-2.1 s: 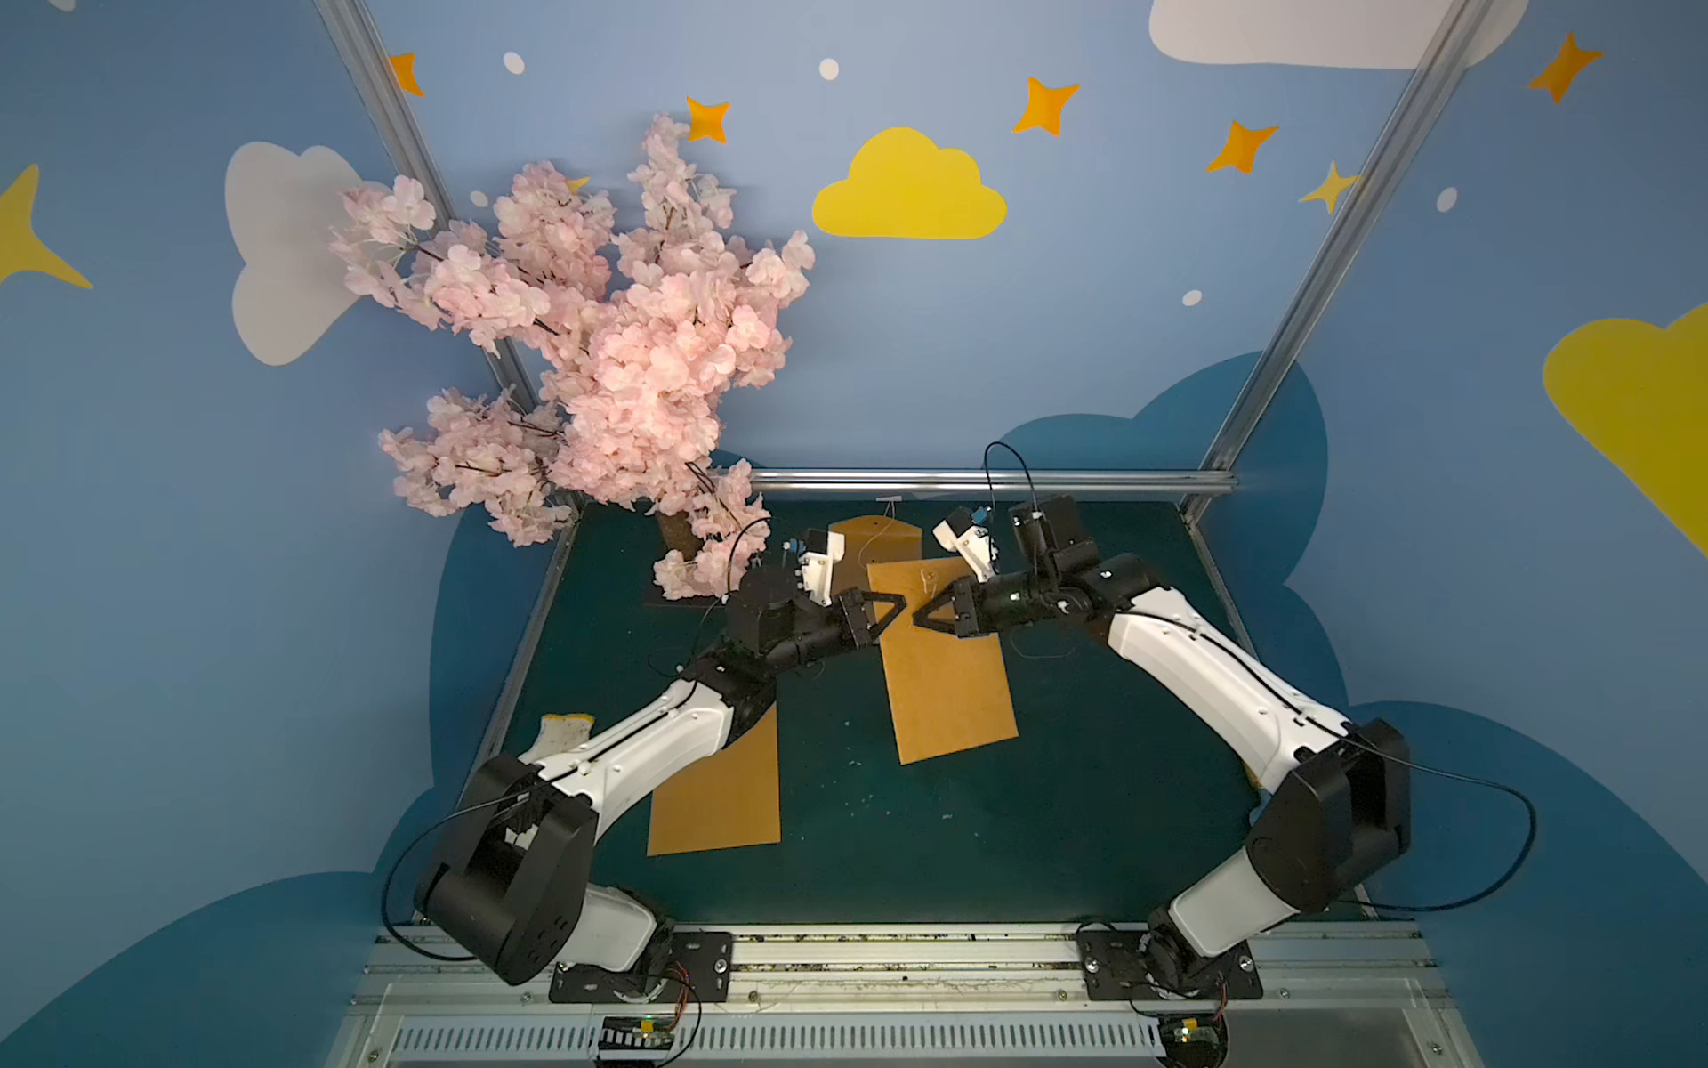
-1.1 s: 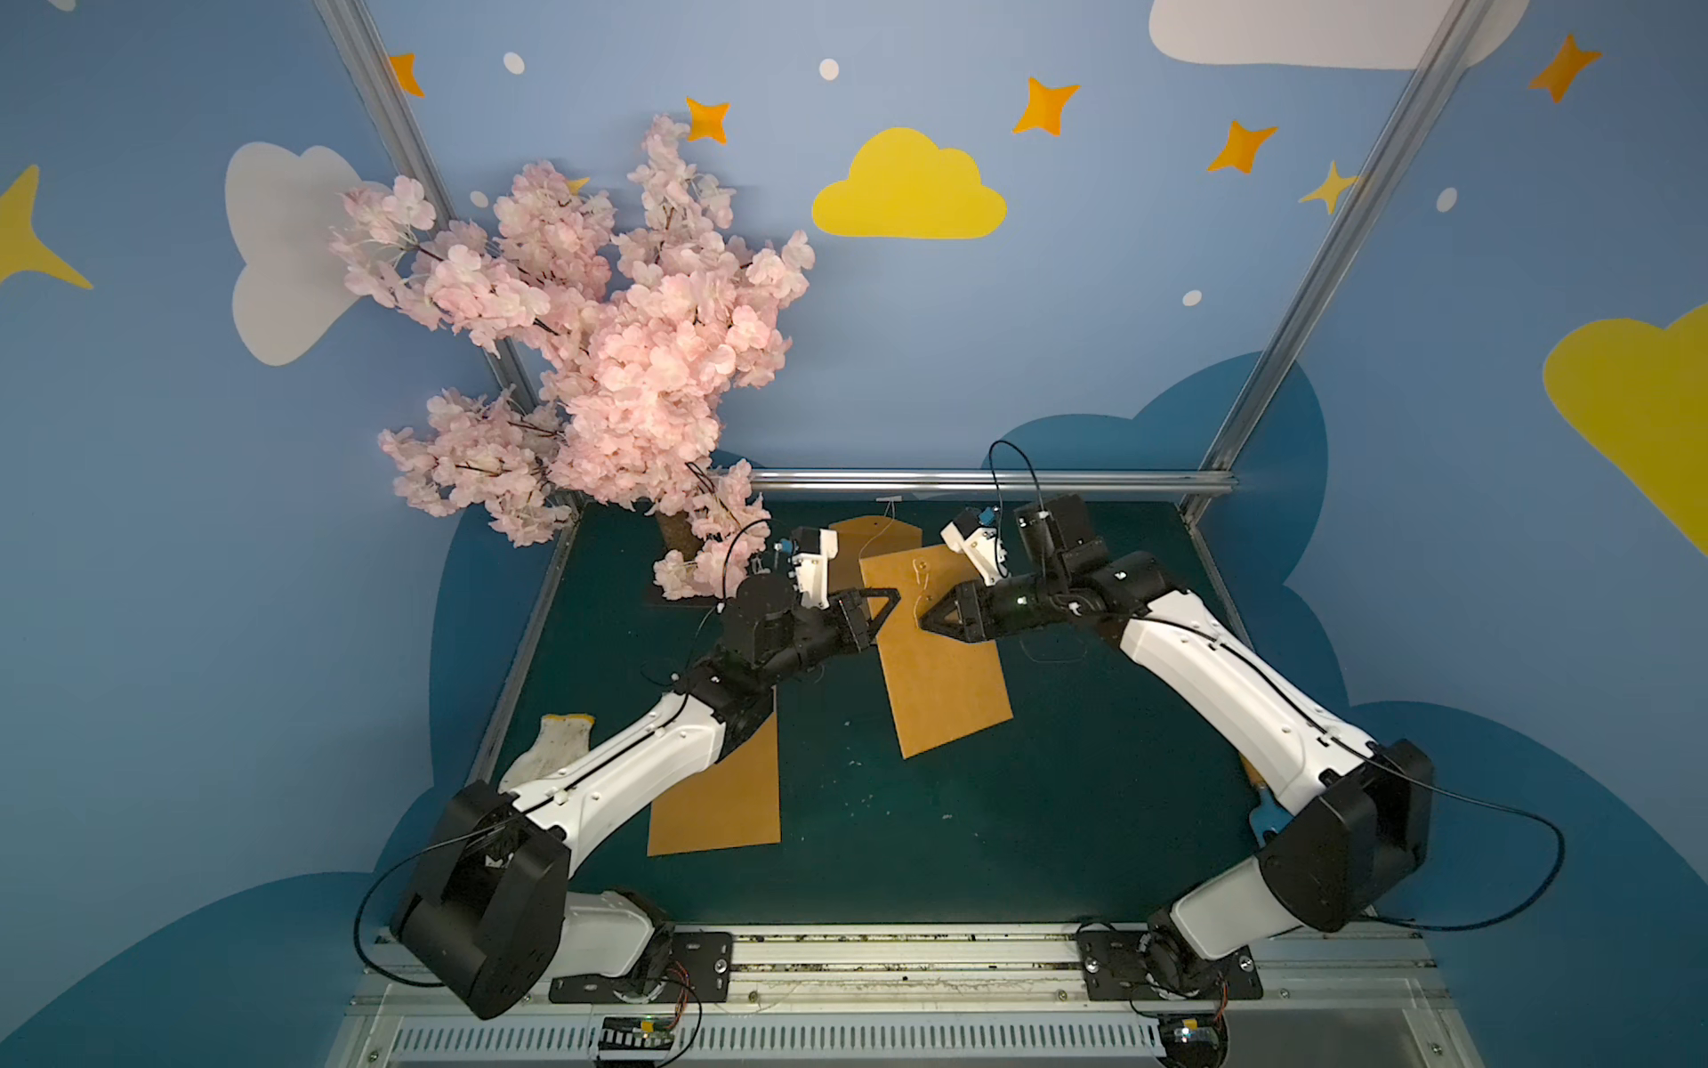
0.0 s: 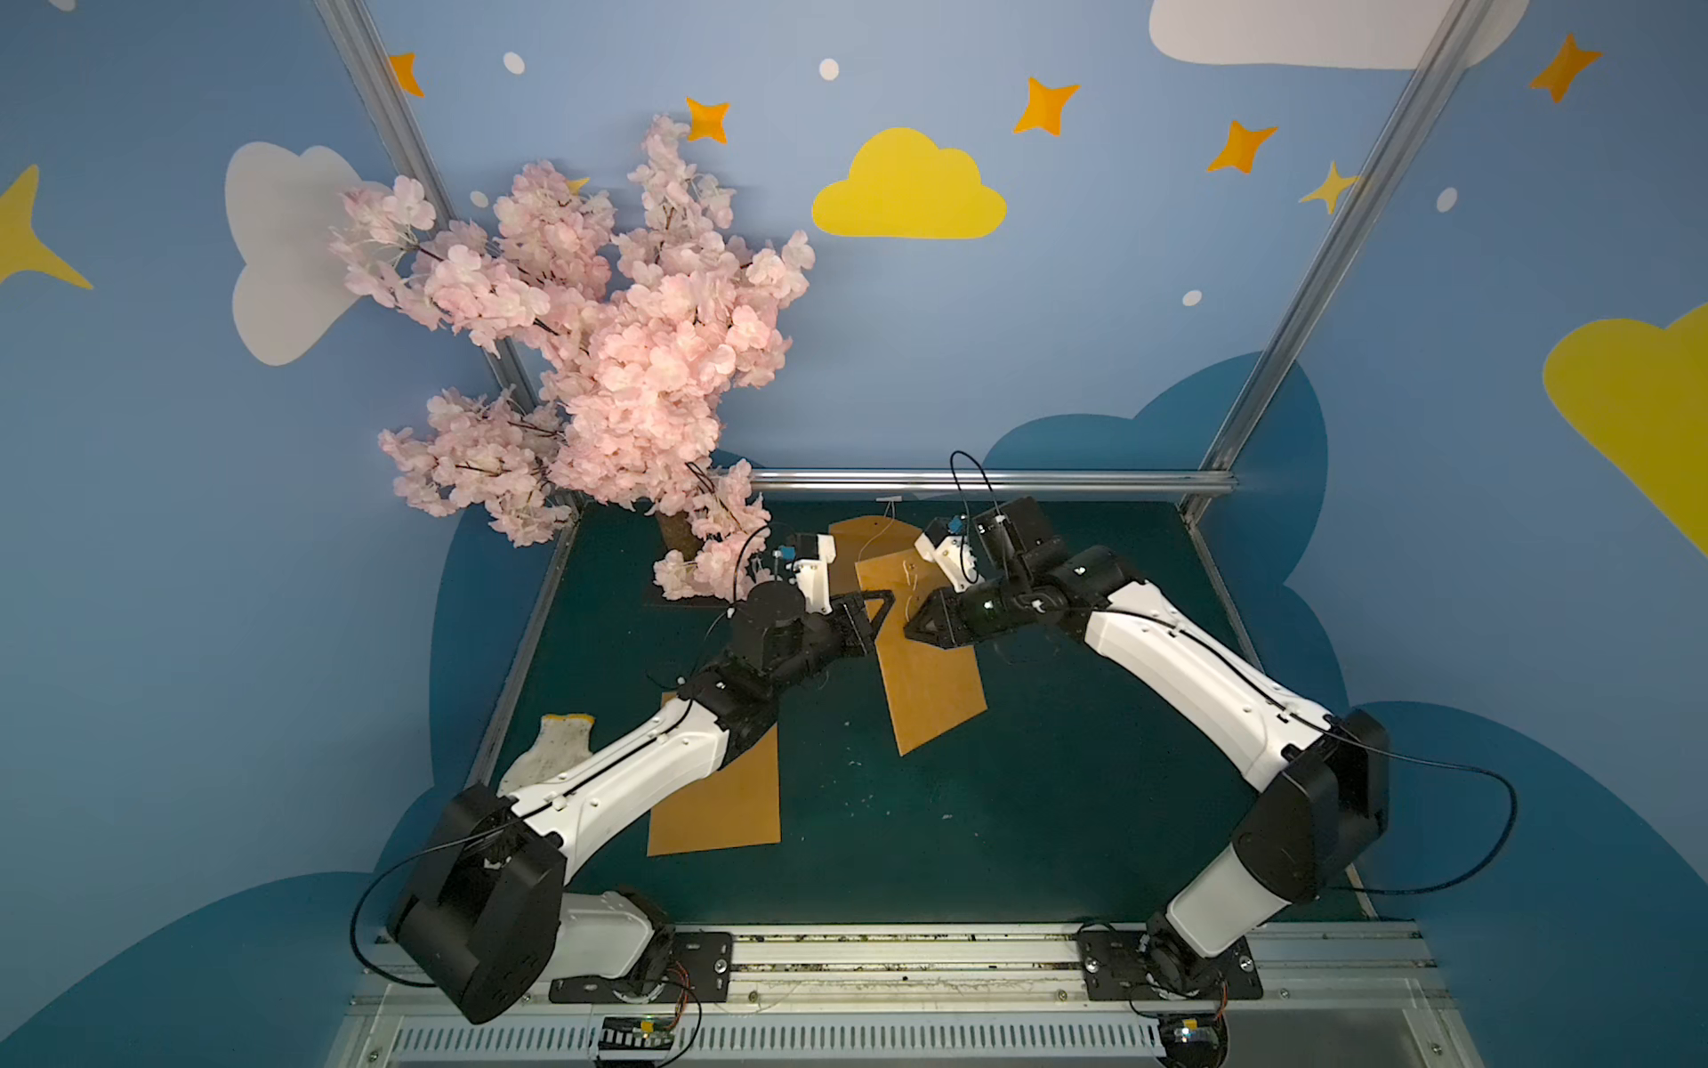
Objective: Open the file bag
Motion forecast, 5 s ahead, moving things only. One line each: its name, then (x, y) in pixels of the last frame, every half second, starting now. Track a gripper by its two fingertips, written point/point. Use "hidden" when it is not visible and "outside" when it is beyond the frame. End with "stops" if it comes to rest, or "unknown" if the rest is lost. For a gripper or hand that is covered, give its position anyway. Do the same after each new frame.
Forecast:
right gripper: (905, 627)/(907, 633) (902, 627)/(905, 633) (905, 622)/(907, 627) (928, 603)/(930, 608) (951, 600)/(954, 606) (935, 613)/(938, 618) (907, 622)/(910, 627) (891, 627)/(894, 633) (889, 625)/(891, 630) (894, 625)/(897, 630) (902, 614)/(905, 619)

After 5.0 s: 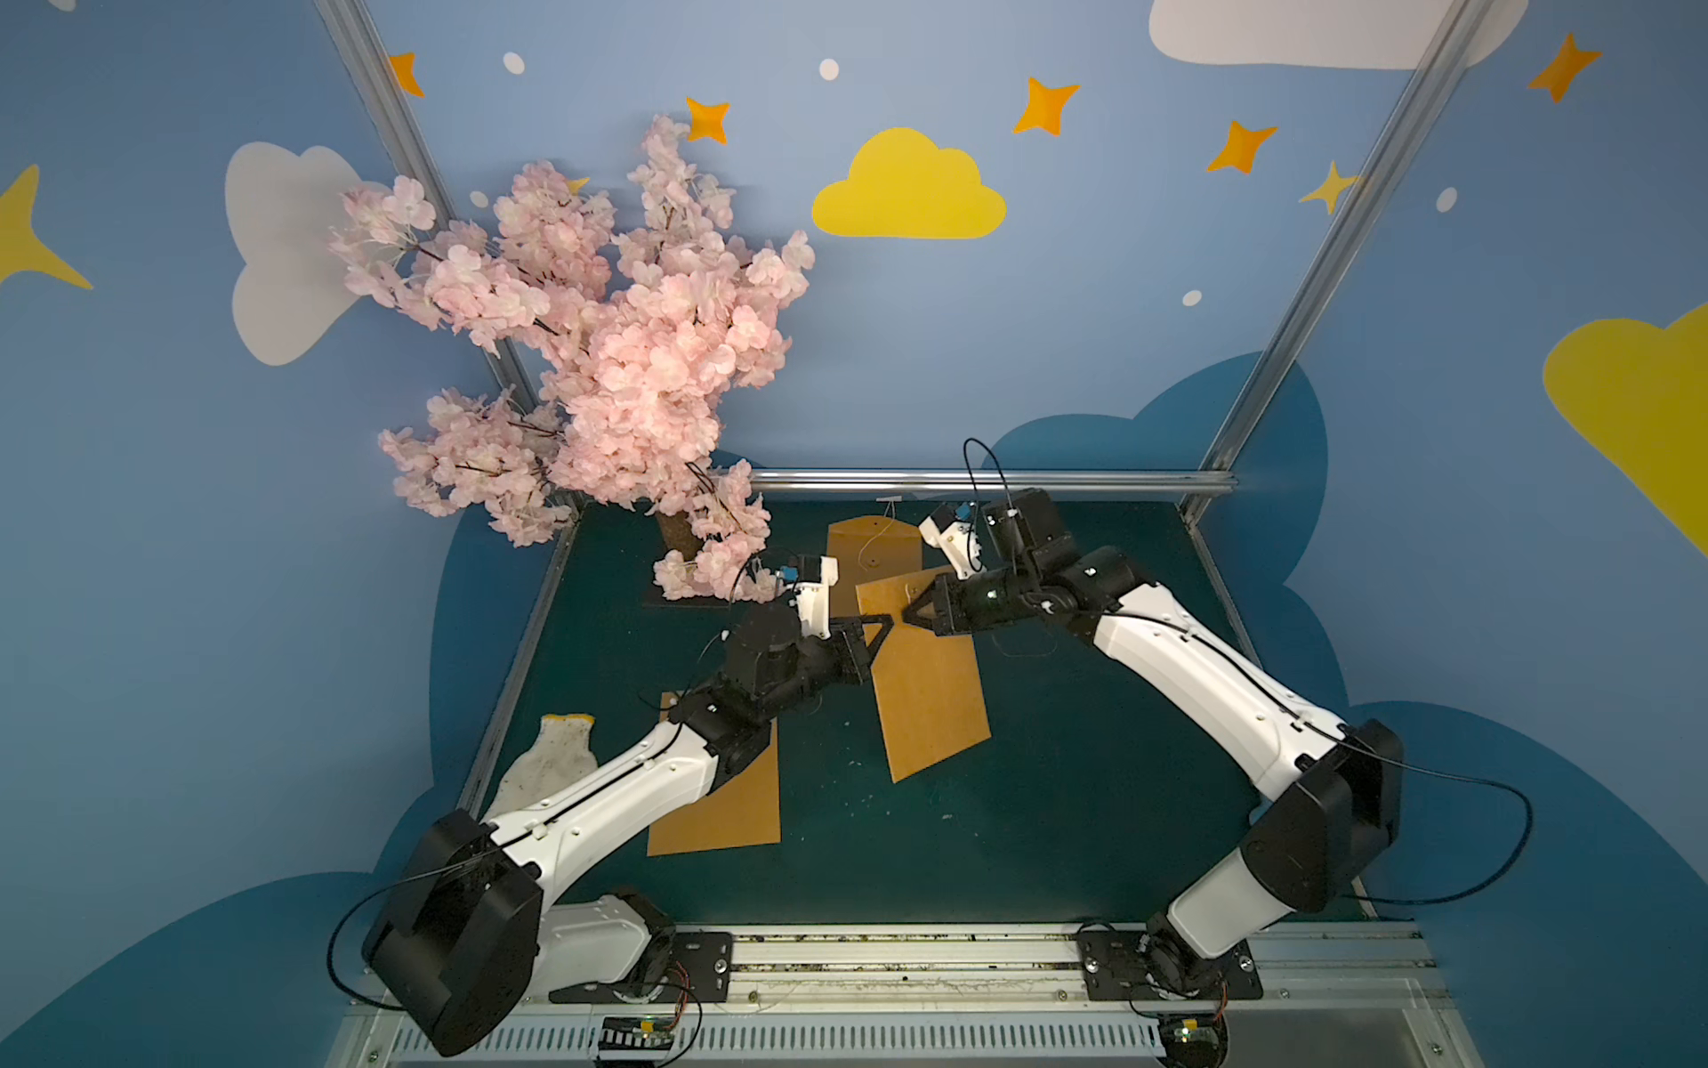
brown paper file bag: (923, 670) (911, 658) (906, 653) (925, 674) (924, 676) (894, 649) (873, 631) (871, 638) (905, 677) (914, 687) (889, 671)
left gripper: (891, 617)/(891, 622) (878, 609)/(878, 615) (871, 606)/(871, 612) (890, 621)/(890, 627) (888, 624)/(888, 629) (857, 604)/(857, 610) (834, 588)/(834, 593) (832, 593)/(832, 599) (869, 622)/(869, 627) (880, 633)/(880, 638) (850, 620)/(850, 625)
right gripper: (902, 614)/(905, 619) (923, 626)/(926, 631) (939, 629)/(942, 635) (939, 598)/(942, 603) (949, 587)/(952, 592) (952, 614)/(954, 619) (923, 642)/(926, 648) (898, 625)/(900, 631) (885, 577)/(888, 583) (932, 569)/(935, 574) (964, 592)/(967, 598)

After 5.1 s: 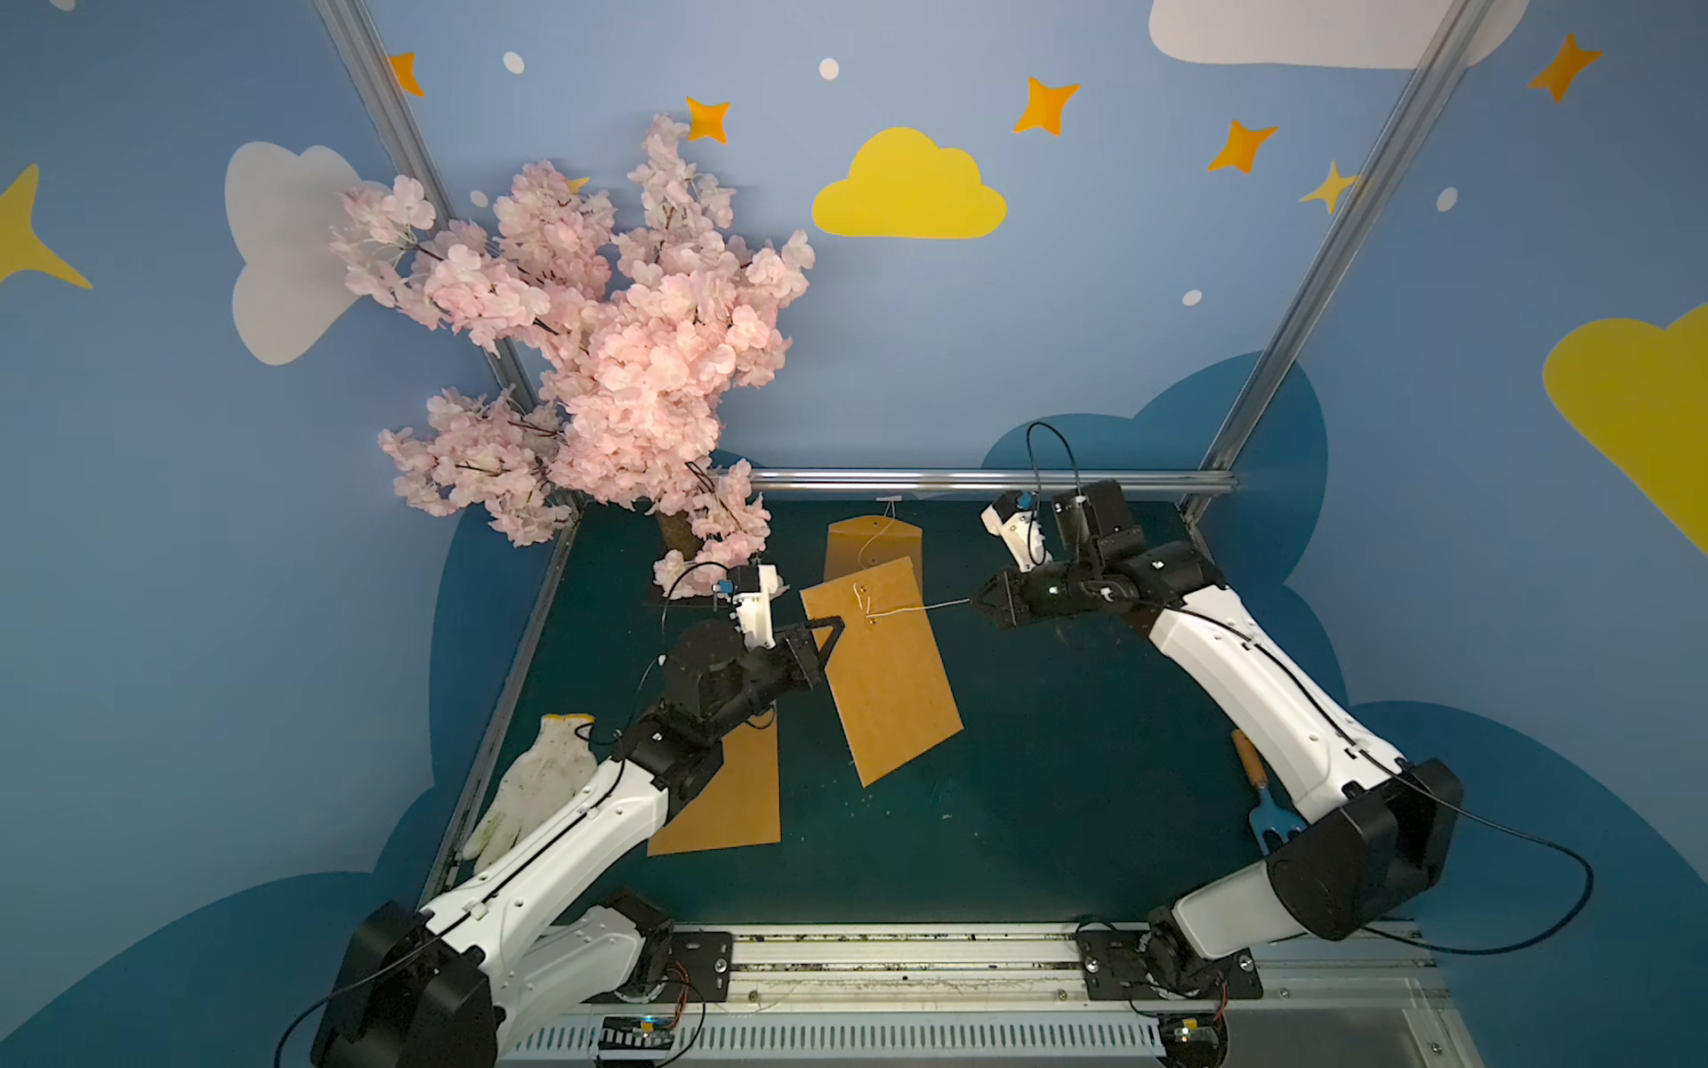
brown paper file bag: (883, 667) (881, 692) (857, 662) (856, 656) (864, 649) (886, 657) (884, 672) (891, 676) (903, 674) (916, 671) (922, 668)
left gripper: (843, 617)/(843, 622) (843, 638)/(843, 643) (811, 617)/(811, 622) (816, 610)/(816, 615) (827, 601)/(827, 607) (849, 608)/(849, 614) (849, 620)/(849, 625) (854, 622)/(854, 628) (862, 619)/(862, 624) (871, 615)/(871, 620) (879, 612)/(879, 617)
right gripper: (969, 598)/(971, 603) (985, 590)/(987, 595) (985, 614)/(987, 619) (934, 626)/(937, 632) (909, 595)/(912, 600) (942, 559)/(945, 565) (980, 564)/(985, 573) (990, 572)/(996, 584) (980, 583)/(989, 597) (971, 593)/(981, 609) (956, 589)/(969, 601)

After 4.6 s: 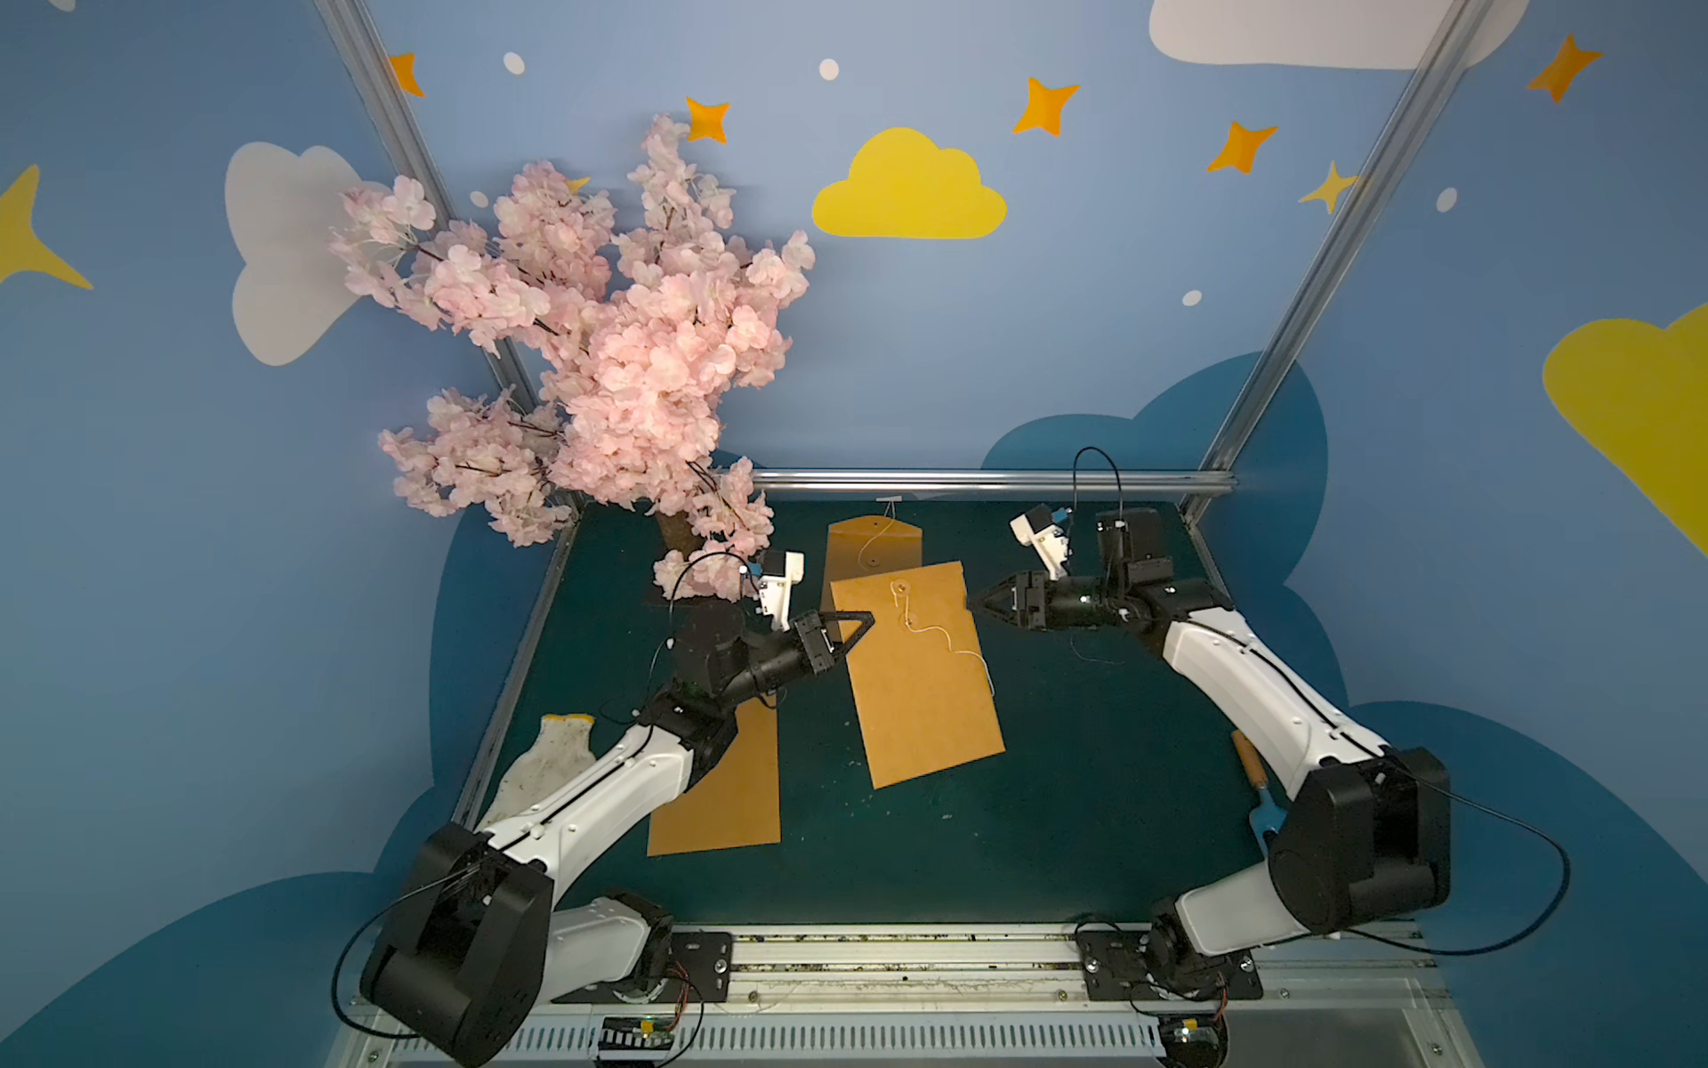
brown paper file bag: (918, 670) (923, 667) (929, 673) (931, 684) (931, 690) (931, 691) (938, 694) (941, 699) (940, 700) (933, 693) (929, 690)
right gripper: (969, 595)/(979, 611) (953, 587)/(966, 598) stops

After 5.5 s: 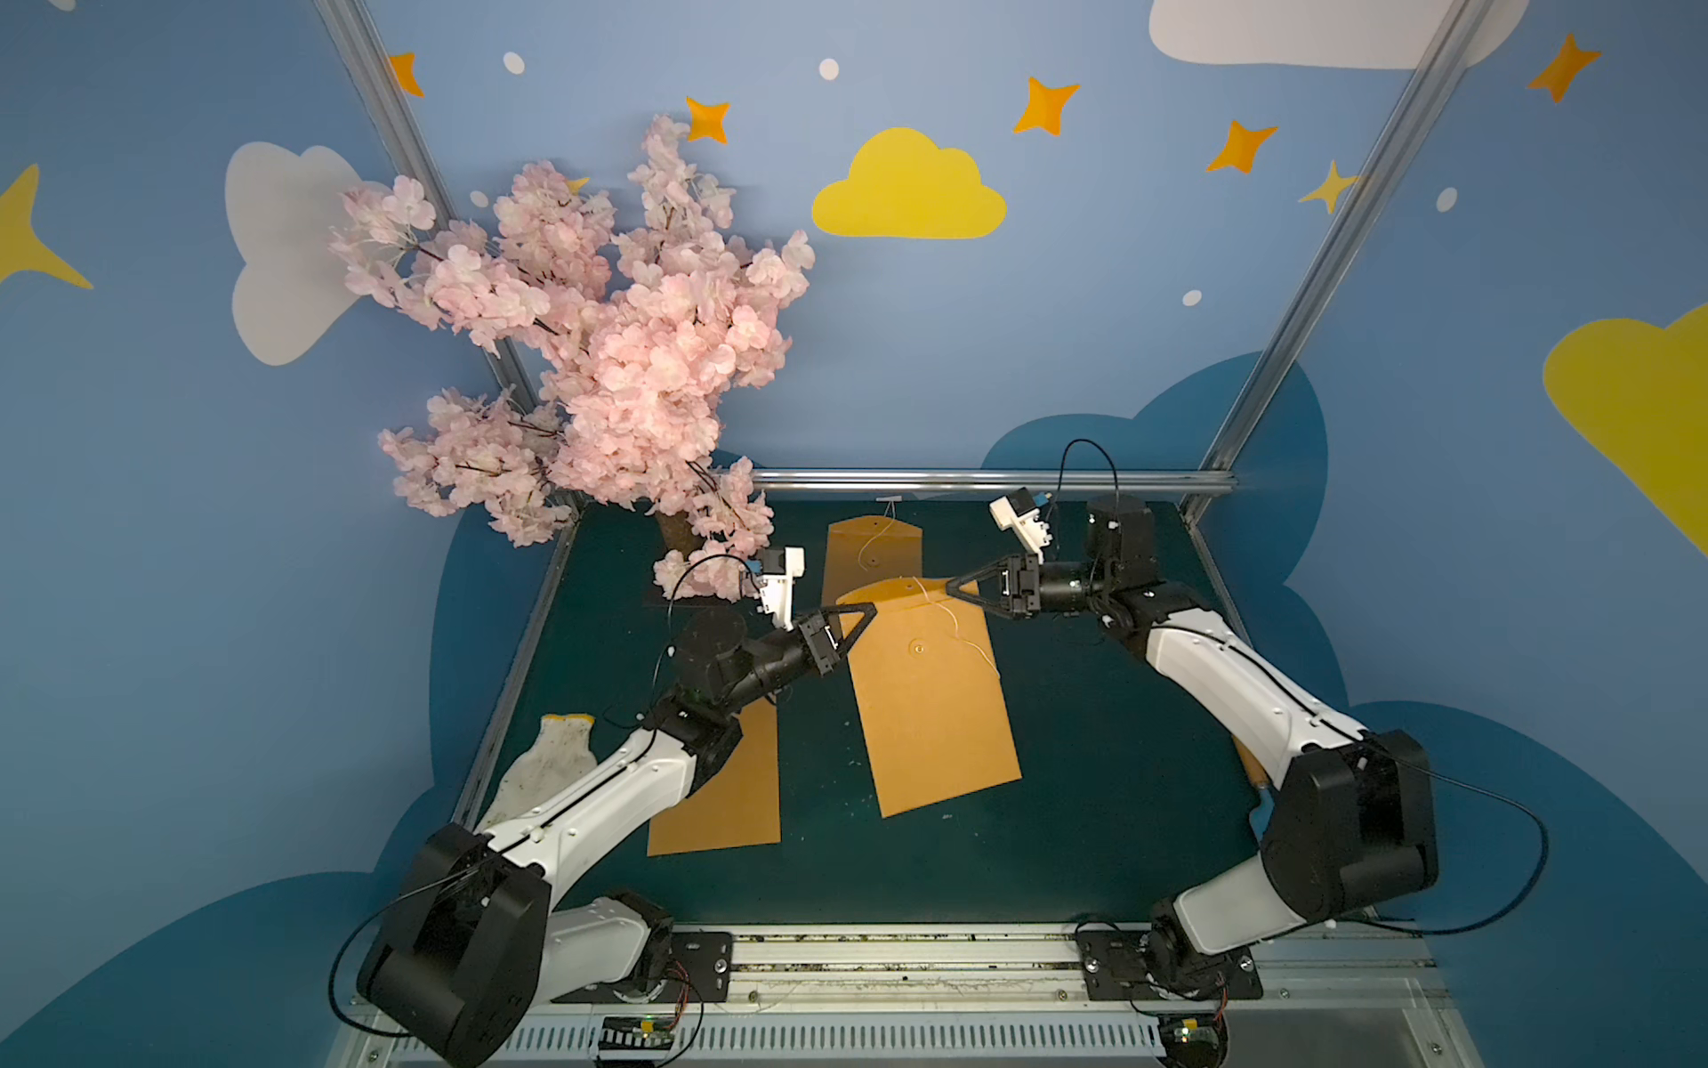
brown paper file bag: (929, 694) (931, 694) (931, 697) (934, 694) (926, 689) (923, 676) (928, 684) (933, 690) (945, 678) (978, 620) (998, 587)
left gripper: (875, 606)/(875, 611) (873, 609)/(873, 614) (873, 611)/(873, 617) (873, 619)/(873, 625) (875, 617)/(875, 622) (862, 603)/(862, 609) (860, 600)/(859, 612) (858, 597)/(855, 616) (843, 593)/(840, 617) (814, 601)/(817, 625) (802, 610)/(807, 634)
right gripper: (945, 587)/(955, 593) (945, 587)/(955, 593) (945, 587)/(955, 593) (942, 582)/(953, 590) (942, 582)/(953, 590) (942, 598)/(953, 606) (945, 606)/(953, 613) (948, 612)/(953, 618) (962, 604)/(965, 610) (1004, 560)/(1006, 565) (1026, 540)/(1029, 545)

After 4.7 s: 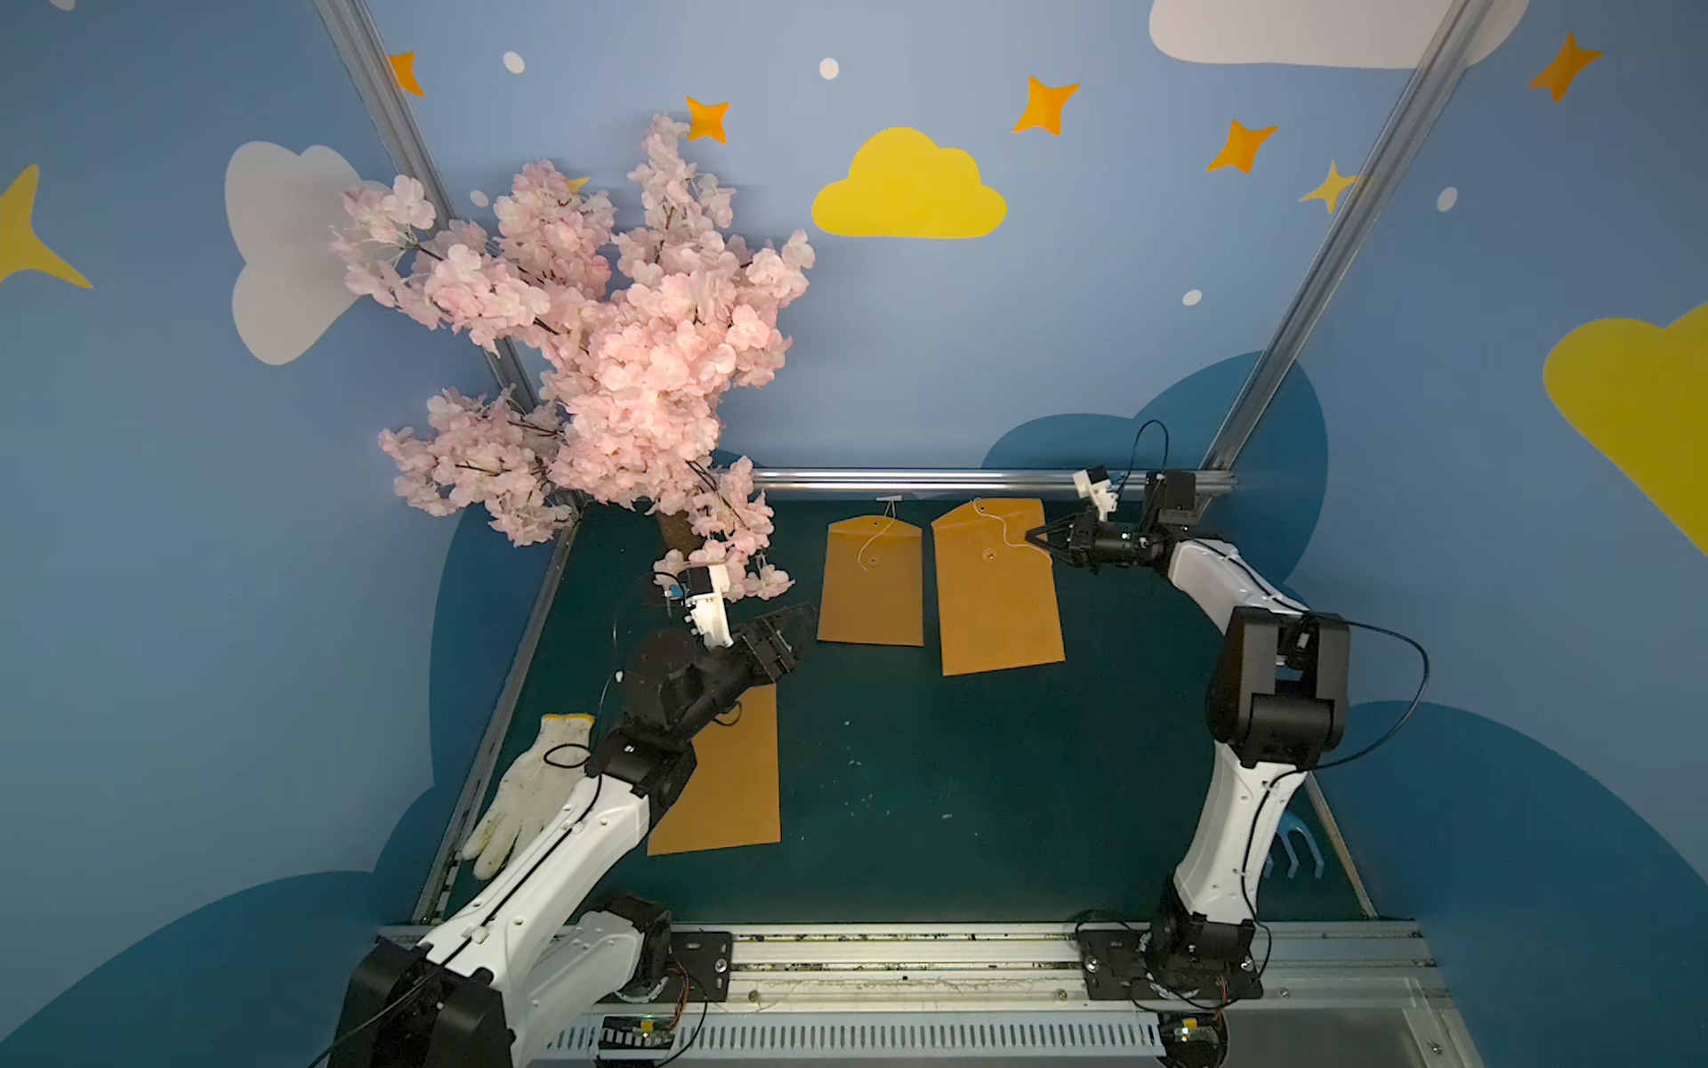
left gripper: (803, 609)/(809, 633) (801, 611)/(806, 635) (798, 611)/(803, 635) (788, 625)/(796, 651) (774, 642)/(784, 670) (759, 663)/(771, 692) (747, 703)/(737, 727) (724, 761)/(670, 780) (713, 771)/(659, 791) (697, 772)/(647, 802) (705, 744)/(666, 783)
right gripper: (1025, 534)/(1028, 539) (1028, 545)/(1030, 550) (1017, 539)/(1020, 545) (1017, 537)/(1021, 552) (1028, 527)/(1033, 546) (1025, 527)/(1033, 545) (978, 574)/(991, 587) (958, 614)/(972, 625) (924, 643)/(940, 651) (880, 676)/(899, 681) (870, 676)/(889, 681)

